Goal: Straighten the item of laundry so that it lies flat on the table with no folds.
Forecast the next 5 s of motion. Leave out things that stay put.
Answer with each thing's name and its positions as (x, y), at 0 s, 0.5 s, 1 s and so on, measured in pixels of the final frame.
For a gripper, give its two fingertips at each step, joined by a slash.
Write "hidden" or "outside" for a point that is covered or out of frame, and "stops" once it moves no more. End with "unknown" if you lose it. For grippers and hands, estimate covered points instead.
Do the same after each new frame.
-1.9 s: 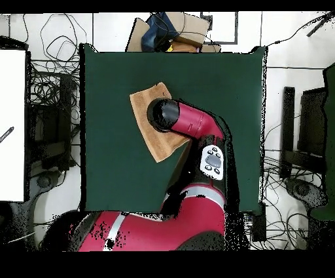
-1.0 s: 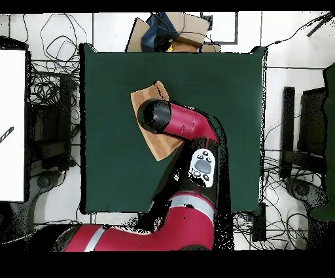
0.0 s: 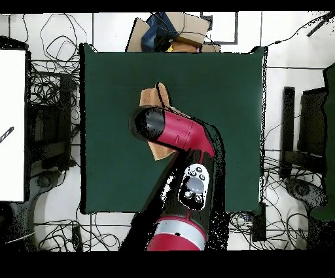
tan towel: (162, 122) (159, 125) (158, 130) (160, 130) (155, 133) (153, 133) (154, 131) (162, 130) (165, 130) stops
robot gripper: (157, 124)/(161, 123) (152, 126)/(157, 125) (151, 129)/(156, 128) (152, 129)/(156, 128) (146, 132)/(150, 131) (143, 133)/(147, 132) (146, 131)/(150, 130) (143, 132)/(157, 129) (145, 131)/(163, 128) (153, 130)/(170, 127) (157, 132)/(174, 129)

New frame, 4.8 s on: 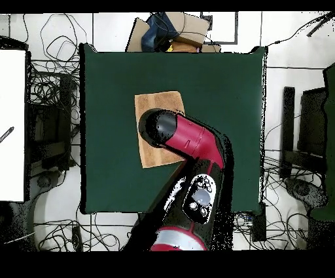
robot gripper: (158, 131)/(174, 127) (157, 133)/(173, 131) (157, 134)/(173, 131) (161, 133)/(176, 131) (170, 134)/(185, 132) (173, 134)/(188, 132) (173, 133)/(187, 131) (181, 131)/(196, 130) (189, 130)/(204, 129) (190, 128)/(203, 127) (185, 126)/(198, 125)

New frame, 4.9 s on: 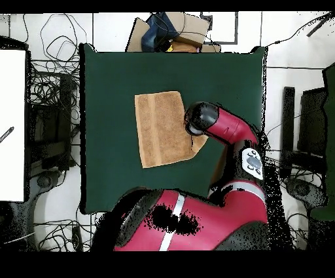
robot gripper: (185, 126)/(198, 125) (181, 124)/(195, 123) (183, 122)/(196, 122) (184, 122)/(197, 122) (183, 124)/(196, 124) (180, 127)/(193, 127) (178, 127)/(191, 127) (180, 126)/(193, 127) (184, 129)/(197, 131) (187, 134)/(192, 135) (187, 135)/(191, 136)

